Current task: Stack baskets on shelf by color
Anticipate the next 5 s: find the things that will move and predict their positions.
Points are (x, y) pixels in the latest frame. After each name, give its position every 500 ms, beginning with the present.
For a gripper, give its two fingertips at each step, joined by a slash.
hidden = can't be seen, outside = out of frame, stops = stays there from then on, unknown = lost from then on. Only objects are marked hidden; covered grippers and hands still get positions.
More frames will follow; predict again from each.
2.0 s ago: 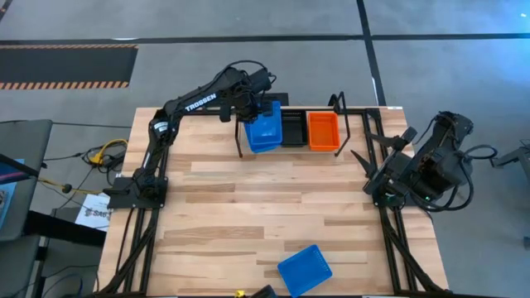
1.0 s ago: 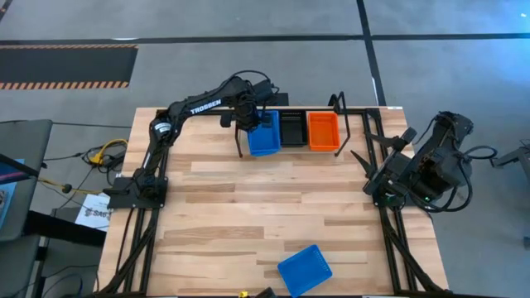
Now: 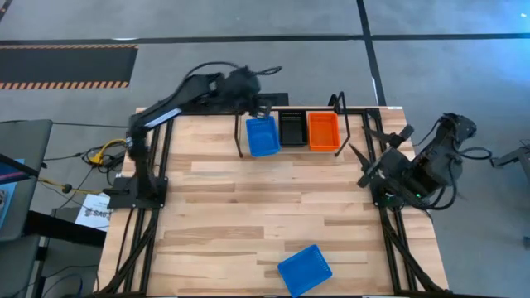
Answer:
robot's left gripper: (253, 103)/(259, 106) (233, 121)/(240, 128) (231, 131)/(237, 138) (231, 133)/(238, 140) stops
robot's right gripper: (350, 142)/(363, 126) (323, 159)/(323, 158) (290, 185)/(290, 185) (266, 183)/(266, 183) (261, 165)/(261, 165) (261, 162)/(261, 162) (262, 161)/(262, 161) (259, 151)/(259, 151) (259, 145)/(259, 145) (256, 137)/(256, 137) (266, 131)/(266, 131)

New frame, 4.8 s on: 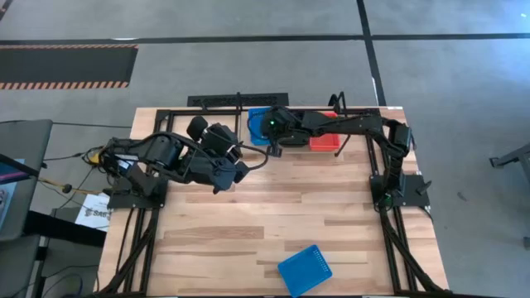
robot's left gripper: (234, 134)/(241, 142) (234, 134)/(241, 141) (234, 131)/(241, 138) (234, 130)/(241, 137) (234, 130)/(241, 137) (234, 131)/(241, 138) (234, 131)/(241, 138) (234, 131)/(241, 138) (235, 133)/(242, 140) (242, 137)/(249, 144) (277, 176)/(281, 183)
robot's right gripper: (266, 133)/(266, 132) (265, 136)/(265, 136) (262, 144)/(262, 144) (264, 144)/(264, 144) (273, 167)/(273, 167) (269, 167)/(269, 167) (268, 157)/(268, 157) (267, 155)/(267, 155) (291, 131)/(291, 131) (351, 118)/(351, 118) (363, 123)/(363, 123)

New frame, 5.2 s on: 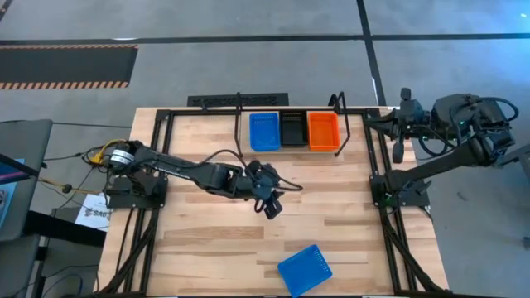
blue plastic basket: (305, 271) (305, 271) (305, 271) (305, 271) (305, 271) (305, 271) (307, 270) (303, 244) (298, 212) (299, 206) (299, 206)
robot's left gripper: (280, 184)/(284, 191) (280, 194)/(283, 201) (281, 186)/(284, 192) (272, 180)/(275, 186) (265, 176)/(267, 183) stops
robot's right gripper: (363, 125)/(363, 125) (359, 143)/(359, 142) (347, 193)/(347, 193) (324, 209)/(326, 205) (321, 239)/(324, 228) (317, 258)/(321, 248) (314, 263)/(318, 254) (314, 246)/(315, 245) (297, 194)/(297, 193) (297, 189)/(298, 185) (292, 177)/(294, 168)

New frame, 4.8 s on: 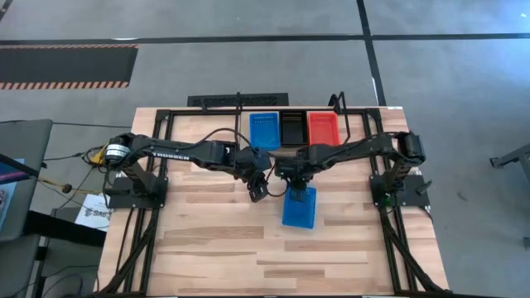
robot's left gripper: (266, 177)/(268, 184) (265, 176)/(268, 182) (269, 180)/(274, 185) (271, 179)/(275, 182) (271, 176)/(275, 179) (271, 177)/(275, 180) (270, 177)/(274, 181) (270, 179)/(274, 183) (265, 189)/(269, 194) (268, 193)/(275, 199) (270, 192)/(277, 198)
robot's right gripper: (294, 185)/(296, 178) (310, 151)/(313, 141) (338, 120)/(345, 111) (377, 112)/(385, 105) (364, 153)/(365, 153) (325, 202)/(325, 202) (311, 207)/(311, 207) (302, 190)/(302, 190) (311, 170)/(311, 170) (328, 177)/(328, 177) (319, 211)/(319, 211)

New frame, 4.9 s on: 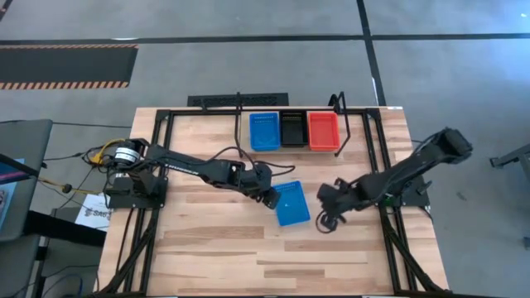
blue plastic basket: (291, 204) (285, 203) (281, 203) (281, 203) (280, 203) (280, 203) (278, 167) (276, 136) (273, 127) (268, 118) (268, 125)
robot's left gripper: (270, 191)/(277, 197) (269, 195)/(276, 200) (268, 195)/(275, 200) (256, 192)/(264, 196) (264, 195)/(272, 199) (267, 197)/(270, 199) (283, 182)/(283, 182) (262, 127)/(262, 127) (261, 121)/(261, 121) (255, 115)/(255, 115) (257, 120)/(257, 120)
robot's right gripper: (322, 208)/(322, 208) (301, 214)/(301, 214) (299, 202)/(299, 202) (319, 176)/(319, 176) (323, 173)/(323, 173) (324, 175)/(324, 175) (324, 175)/(324, 175) (324, 171)/(324, 171) (324, 172)/(324, 172) (329, 180)/(329, 180) (330, 181)/(330, 181)

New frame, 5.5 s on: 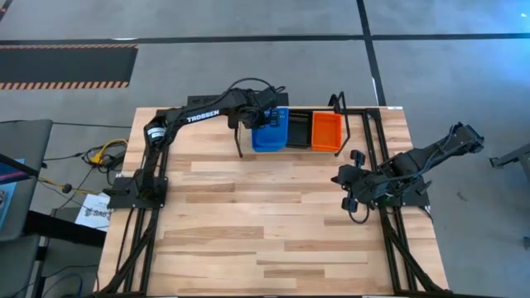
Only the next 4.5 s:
blue plastic basket: (271, 127) (267, 130) (266, 131) (262, 131) (262, 131) (263, 132) (264, 136) stops
robot's left gripper: (259, 125)/(259, 125) (254, 127)/(254, 127) (253, 128)/(253, 128) (250, 123)/(250, 123) (250, 124)/(250, 124) (251, 124)/(251, 124) (251, 128)/(251, 128) (248, 127)/(254, 128) (262, 121)/(269, 124) (252, 134)/(256, 138)
robot's right gripper: (332, 181)/(332, 181) (332, 181)/(332, 181) (332, 181)/(332, 181) (331, 180)/(331, 180) (331, 180)/(331, 180) (331, 180)/(331, 180) (331, 180)/(331, 180) (331, 180)/(331, 180) (328, 181)/(329, 181) (292, 191)/(292, 191)

